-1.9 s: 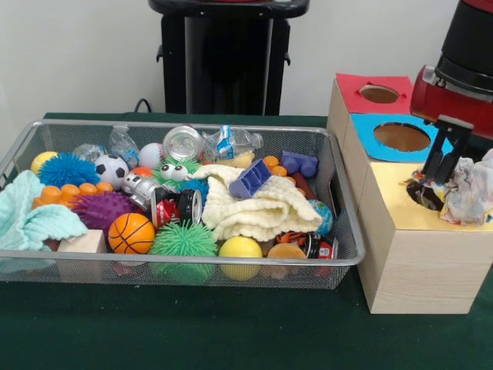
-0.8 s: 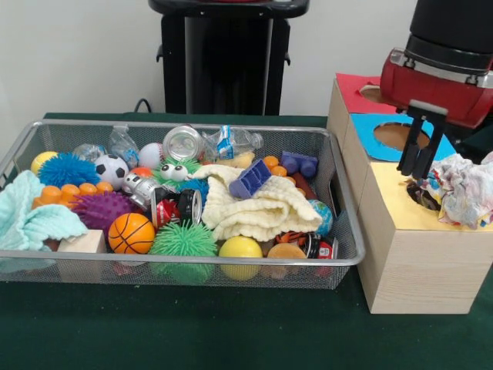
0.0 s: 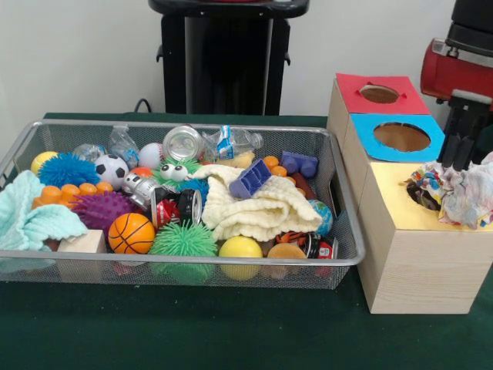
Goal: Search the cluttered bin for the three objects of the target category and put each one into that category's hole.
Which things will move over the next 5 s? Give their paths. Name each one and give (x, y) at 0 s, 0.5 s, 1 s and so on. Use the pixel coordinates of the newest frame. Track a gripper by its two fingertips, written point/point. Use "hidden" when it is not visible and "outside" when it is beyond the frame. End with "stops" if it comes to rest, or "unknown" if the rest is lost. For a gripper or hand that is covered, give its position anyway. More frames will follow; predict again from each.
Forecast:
crumpled colorful wrapper: (459, 190) (459, 190) (459, 190) (459, 190) (459, 191) (456, 193) (453, 193) (450, 193) (442, 191) (439, 191) (437, 193)
gripper: (443, 164)/(443, 164) (468, 160)/(468, 160) (488, 155)/(488, 155) (484, 159)/(484, 159) (480, 162)/(480, 162) (468, 172)/(468, 172) (461, 176)/(461, 176) (449, 175)/(449, 175) (435, 183)/(435, 183) (429, 188)/(429, 188) (427, 194)/(427, 194)

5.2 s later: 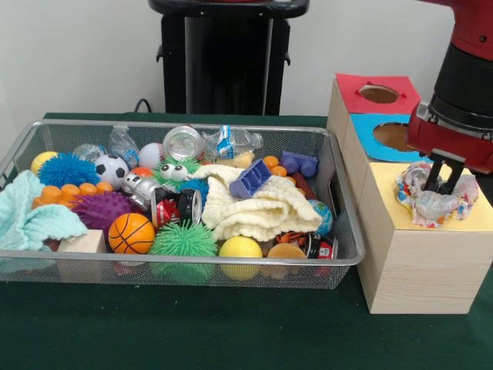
crumpled colorful wrapper: (436, 194) (436, 195) (436, 194) (434, 195) (430, 198) (429, 197) (426, 195) stops
gripper: (425, 202)/(425, 202) (424, 210)/(424, 210) (423, 210)/(423, 210) (419, 216)/(419, 216) (406, 230)/(406, 230) (406, 230)/(406, 230) (416, 200)/(416, 200) (429, 173)/(429, 173) (435, 192)/(435, 192) (425, 221)/(425, 221) (425, 218)/(425, 218)

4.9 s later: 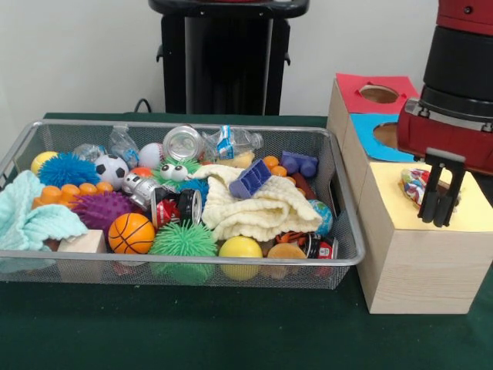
gripper: (425, 218)/(425, 218) (416, 213)/(416, 213) (390, 199)/(390, 199) (390, 195)/(390, 195) (414, 192)/(414, 192) (422, 197)/(422, 197) (412, 207)/(412, 207) (416, 207)/(416, 207) (434, 193)/(434, 193) (438, 181)/(438, 181) (409, 164)/(409, 164)

